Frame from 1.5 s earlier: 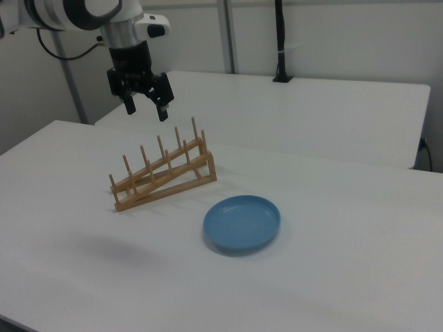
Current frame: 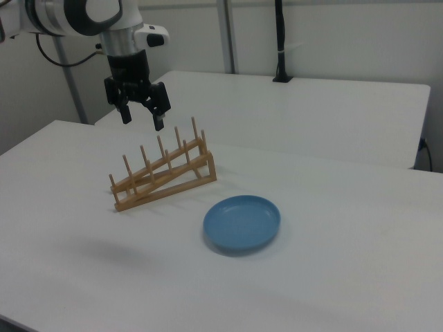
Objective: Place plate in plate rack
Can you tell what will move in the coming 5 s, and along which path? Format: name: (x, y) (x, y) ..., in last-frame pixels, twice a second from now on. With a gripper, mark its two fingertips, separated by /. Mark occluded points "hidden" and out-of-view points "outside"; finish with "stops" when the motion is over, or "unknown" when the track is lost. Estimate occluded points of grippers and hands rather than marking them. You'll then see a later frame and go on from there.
gripper: (159, 129)/(130, 123) (159, 130)/(131, 125) (162, 134)/(132, 128) (199, 145)/(171, 138) (241, 175)/(214, 166) (267, 208)/(241, 199) (273, 226)/(251, 218) (279, 235)/(259, 228) (282, 233)/(262, 226) (284, 222)/(264, 215) (291, 230)/(269, 224)

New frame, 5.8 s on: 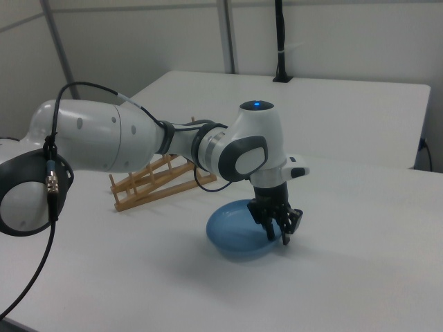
blue plate: (245, 228) (246, 223) (247, 220) stops
gripper: (288, 243)/(273, 238) (284, 234)/(279, 233) (281, 222)/(277, 221) (270, 178)/(270, 178) (273, 184)/(272, 183) (291, 214)/(271, 207) (292, 228)/(268, 219) (289, 239)/(269, 232) (281, 233)/(277, 232) stops

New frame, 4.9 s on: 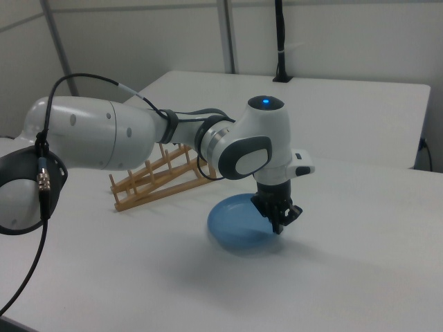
blue plate: (246, 220) (247, 208) (248, 179) (248, 136) (233, 116) (218, 96) (204, 79) (200, 89) (198, 96) (198, 100) (197, 103)
gripper: (280, 232)/(278, 231) (279, 228)/(278, 227) (281, 195)/(279, 194) (281, 129)/(279, 128) (259, 82)/(257, 82) (240, 60)/(239, 60) (227, 74)/(226, 74) (221, 80)/(220, 80) (216, 91)/(215, 91) stops

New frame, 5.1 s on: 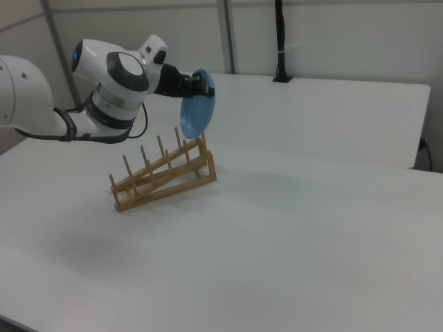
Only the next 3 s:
blue plate: (197, 104) (194, 109) (193, 115) (192, 120) (191, 126) stops
gripper: (212, 92)/(211, 93) (207, 98)/(206, 99) (206, 101)/(202, 102) (208, 101)/(189, 106) (192, 103)/(173, 94) (165, 139)/(150, 126) (159, 144)/(136, 136)

